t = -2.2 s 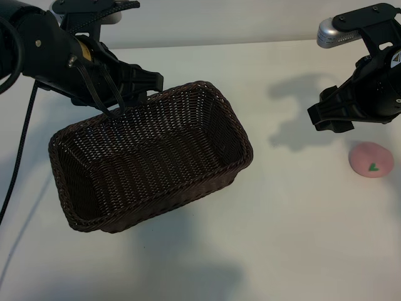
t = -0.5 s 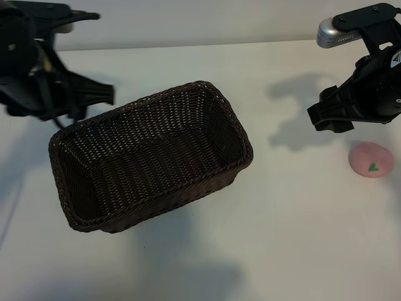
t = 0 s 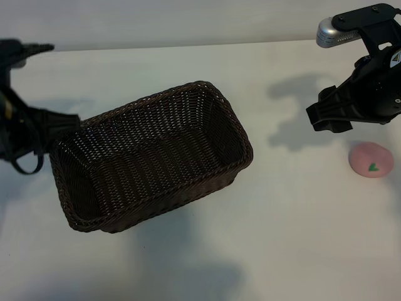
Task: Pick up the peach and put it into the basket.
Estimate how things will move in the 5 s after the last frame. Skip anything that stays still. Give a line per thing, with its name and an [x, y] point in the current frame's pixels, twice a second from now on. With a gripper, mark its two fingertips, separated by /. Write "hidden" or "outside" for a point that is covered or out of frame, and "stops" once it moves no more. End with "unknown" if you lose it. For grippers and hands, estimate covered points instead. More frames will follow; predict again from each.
dark brown wicker basket: [151, 157] [151, 157] [151, 157] [152, 157] [157, 152] [154, 135] [167, 108] [189, 94] [216, 104] [232, 115] [235, 113]
left gripper: [46, 151]/[25, 156] [57, 165]/[19, 178] [87, 177]/[51, 191] [92, 182]/[68, 192] [86, 176]/[75, 181] [80, 156]/[69, 161] [89, 131]/[78, 135] [112, 106]/[101, 107] [144, 99]/[133, 99] [164, 107]/[153, 108] [169, 109]/[154, 110]
right gripper: [323, 129]/[338, 132] [323, 132]/[338, 134] [323, 132]/[338, 134] [323, 132]/[338, 134] [323, 132]/[338, 134] [323, 132]/[338, 134] [323, 132]/[338, 134] [324, 135]/[339, 137] [325, 138]/[340, 140] stops

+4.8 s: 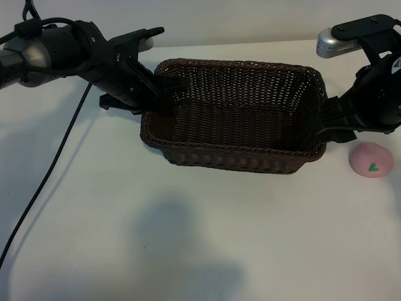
left gripper: [167, 109]/[155, 110] [171, 109]/[153, 111] [175, 95]/[140, 102] [116, 65]/[96, 64] [26, 58]/[6, 55] outside outside outside outside outside outside
right gripper: [326, 140]/[341, 142] [326, 140]/[341, 142] [326, 140]/[341, 142] [326, 140]/[341, 142] [326, 140]/[341, 142] [326, 140]/[341, 142] [326, 140]/[341, 142] [326, 139]/[341, 141] [338, 141]/[361, 142] [349, 143]/[381, 143] [359, 148]/[395, 147]

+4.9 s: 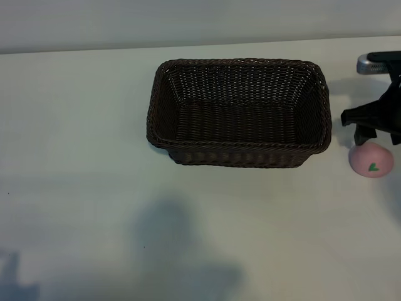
pink peach with green leaf: [371, 159] [370, 162] [380, 136] [369, 95] [304, 77] [267, 100] [265, 118] stops
right gripper: [358, 144]/[396, 144] [362, 159]/[391, 156] [377, 132]/[397, 128] [369, 91]/[385, 85] [303, 73]/[314, 65] [265, 96]/[275, 88] [252, 106]/[279, 97] outside outside outside outside

